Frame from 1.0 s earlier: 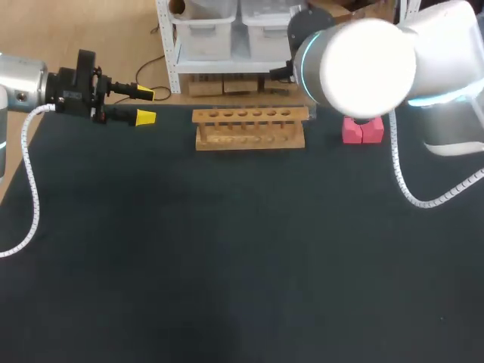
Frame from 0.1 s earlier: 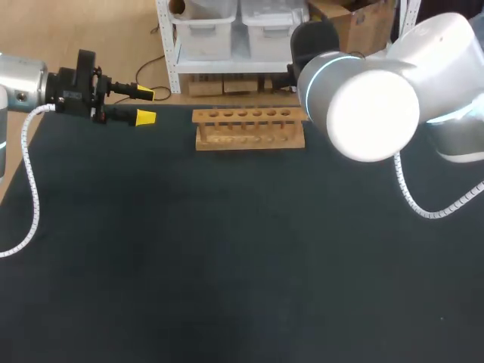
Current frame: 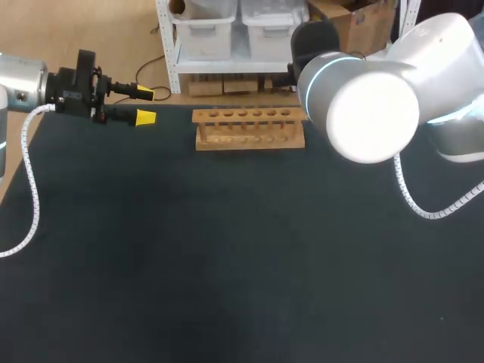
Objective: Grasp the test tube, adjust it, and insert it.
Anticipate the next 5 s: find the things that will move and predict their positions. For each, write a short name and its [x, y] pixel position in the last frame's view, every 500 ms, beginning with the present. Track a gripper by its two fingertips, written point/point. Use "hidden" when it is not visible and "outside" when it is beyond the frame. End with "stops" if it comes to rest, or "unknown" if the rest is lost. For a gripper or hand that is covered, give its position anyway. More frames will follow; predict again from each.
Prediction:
clear glass test tube: [302, 61] [295, 57] [288, 53] [276, 56] [273, 61] [273, 66] [273, 68] [272, 72] [271, 81] [271, 88] [270, 92]
robot's right gripper: [299, 66]/[309, 63] [294, 62]/[305, 60] [284, 53]/[295, 51] [271, 51]/[281, 50] [265, 59]/[275, 58] [268, 63]/[277, 62] [269, 65]/[279, 64] [267, 68]/[277, 68] [268, 77]/[277, 76] [267, 88]/[276, 89] [266, 92]/[275, 93]

